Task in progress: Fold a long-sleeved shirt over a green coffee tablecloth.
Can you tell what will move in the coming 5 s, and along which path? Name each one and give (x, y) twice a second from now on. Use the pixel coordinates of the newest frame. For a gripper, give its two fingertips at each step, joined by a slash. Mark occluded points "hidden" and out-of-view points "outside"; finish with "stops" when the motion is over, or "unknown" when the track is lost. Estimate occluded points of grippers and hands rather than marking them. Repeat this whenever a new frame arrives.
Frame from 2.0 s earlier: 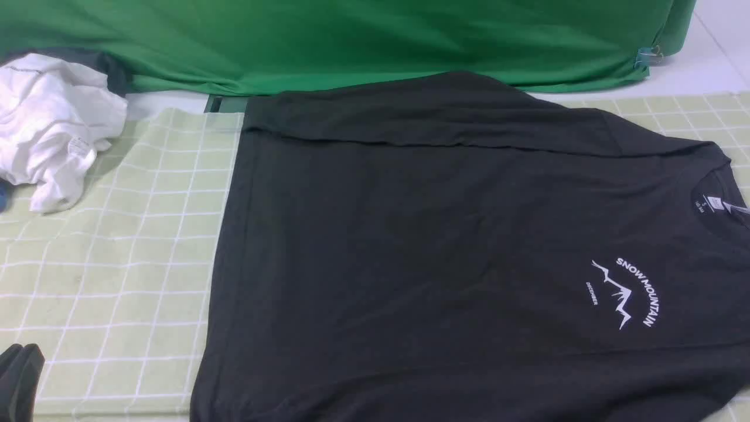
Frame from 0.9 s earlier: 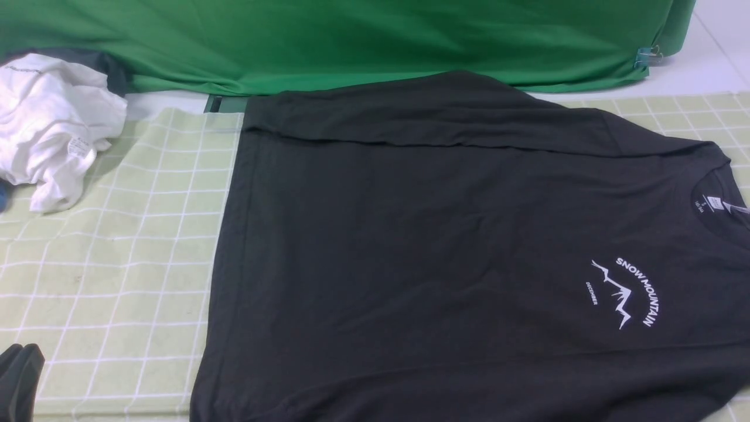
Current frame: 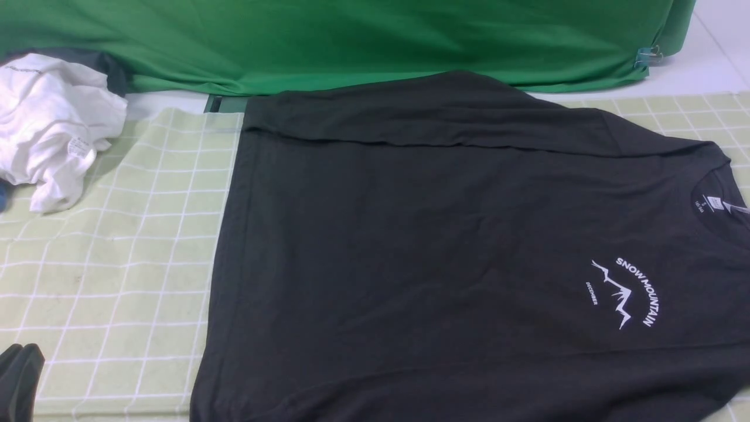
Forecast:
black long-sleeved shirt: (478, 265) (478, 265) (478, 265) (478, 265) (478, 265) (478, 265) (478, 265) (478, 265) (476, 263) (465, 253) (461, 250)
robot's left gripper: (20, 356)/(25, 356) outside outside (58, 254)/(62, 253) outside outside outside outside (266, 386)/(268, 386) (237, 190)/(239, 190) (239, 230)/(242, 230)

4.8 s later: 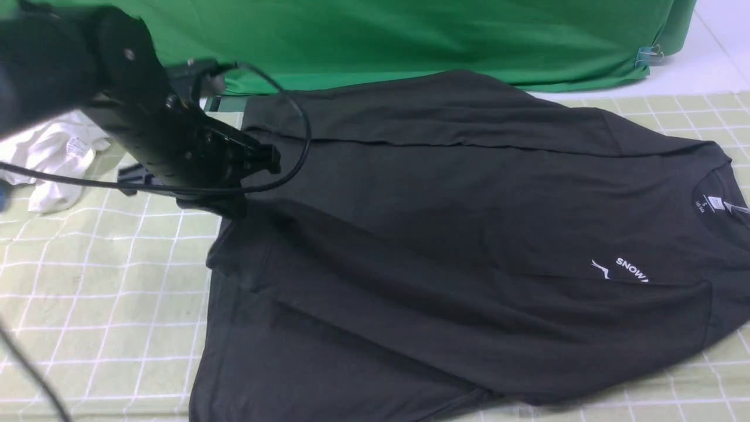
robot's left gripper: (236, 209)/(237, 209) (221, 231)/(244, 228) (225, 194)/(268, 186) (235, 168)/(276, 162) (256, 116)/(271, 113) (272, 136)/(273, 135) (270, 143)/(291, 125) (267, 124)/(286, 103) (276, 111)/(277, 110) (263, 56)/(264, 54) (256, 180)/(257, 179)
robot's right gripper: outside outside outside (741, 297)/(741, 297) (739, 278)/(741, 278) (732, 215)/(734, 214) (731, 202)/(737, 201) (729, 199)/(740, 197) (727, 206)/(740, 203) (724, 247)/(738, 244) (723, 242)/(739, 239)

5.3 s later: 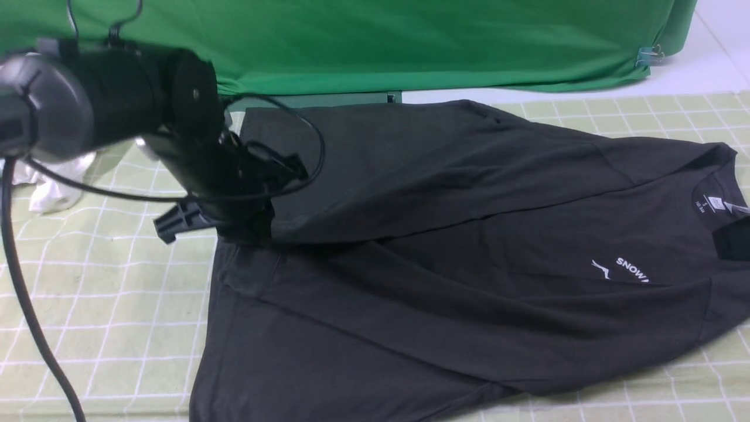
black long-sleeved shirt: (459, 258) (459, 258) (459, 258) (459, 258) (459, 258) (459, 258) (459, 258) (459, 258) (459, 258) (463, 257) (475, 278)
robot's left gripper: (259, 235)/(261, 234) (254, 241)/(267, 235) (199, 207)/(247, 193) (179, 311)/(221, 307) outside outside outside outside outside (181, 398)/(183, 398) outside
robot's right gripper: (723, 240)/(739, 236) (723, 226)/(741, 222) (724, 223)/(741, 219) (723, 235)/(740, 231) (688, 244)/(704, 239) (685, 236)/(699, 231) (636, 322)/(638, 321) (582, 395)/(586, 388) (555, 387)/(565, 359) (568, 368)/(570, 365) outside

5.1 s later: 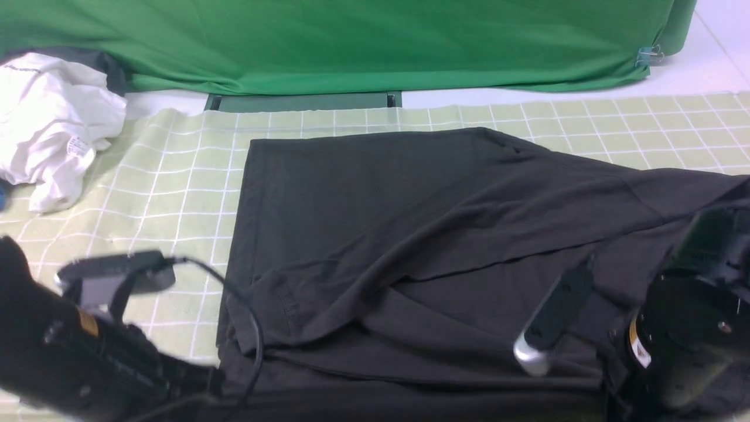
black long-sleeved shirt: (478, 284) (475, 247) (472, 222) (469, 207) (469, 205) (469, 205) (469, 205) (469, 204) (466, 193) stops
robot's left gripper: (179, 420)/(181, 420) (201, 255)/(202, 255) (228, 160)/(230, 159) (237, 134)/(238, 133) (247, 155)/(249, 154) (249, 154)/(250, 153) (249, 155)/(250, 155) (254, 156)/(256, 156) (250, 116)/(251, 116) (240, 121)/(260, 115) (218, 57)/(249, 52)
robot's right gripper: (625, 416)/(626, 413) (590, 245)/(593, 242) (558, 154)/(560, 152) (518, 149)/(521, 146) (504, 142)/(511, 134) (516, 151)/(517, 150) (505, 162)/(516, 149) (508, 158)/(508, 157) (503, 122)/(503, 122) (500, 122)/(513, 111) (552, 59)/(560, 53)

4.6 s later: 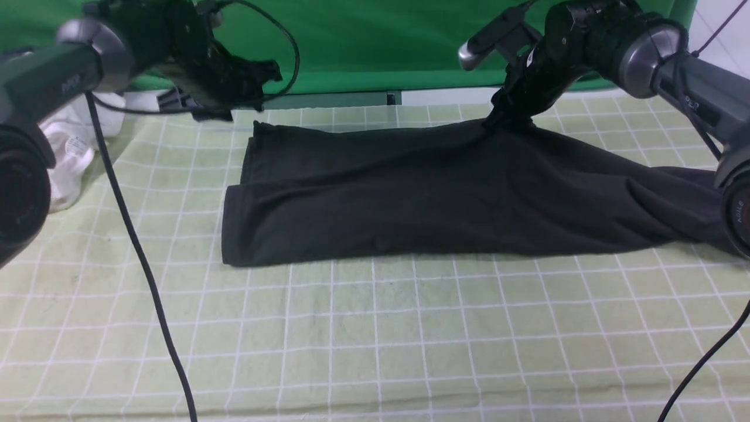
black long-sleeved shirt: (468, 196) (468, 196) (468, 196) (468, 196) (472, 194) (476, 193) (479, 192) (479, 193) (480, 193) (494, 193) (499, 194)
robot's left gripper: (228, 106)/(259, 97) (229, 65)/(247, 62) (251, 81)/(252, 81) (268, 79)/(269, 78) (276, 76)/(278, 75) (275, 76)/(278, 75) (272, 77)/(279, 75) (265, 79)/(283, 74) (262, 74)/(281, 69) (273, 107)/(279, 106) (281, 241)/(286, 240)
robot's right gripper: (501, 118)/(517, 105) (580, 59)/(582, 57) (744, 144)/(744, 143) outside outside outside outside (738, 221)/outside outside outside outside

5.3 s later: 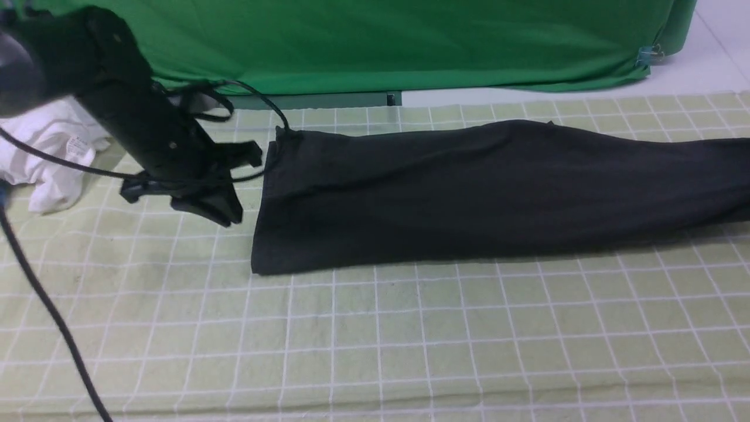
black long-sleeved shirt: (499, 195) (499, 195) (500, 199) (501, 213) (501, 230) (494, 269) (505, 283) (522, 288) (535, 282) (482, 288) (466, 291)
robot's left gripper: (232, 220)/(237, 218) (247, 275)/(259, 273) (255, 271)/(285, 263) (278, 270)/(280, 269) (261, 299)/(263, 298) (240, 360)/(242, 360) (246, 346)/(267, 341) (250, 239)/(288, 230) (246, 188)/(277, 181) (229, 165)/(249, 158) (222, 167)/(243, 160)
robot's right gripper: outside outside outside outside outside outside outside outside (734, 124)/(736, 124) (423, 173)/(425, 173) (292, 289)/(315, 280)

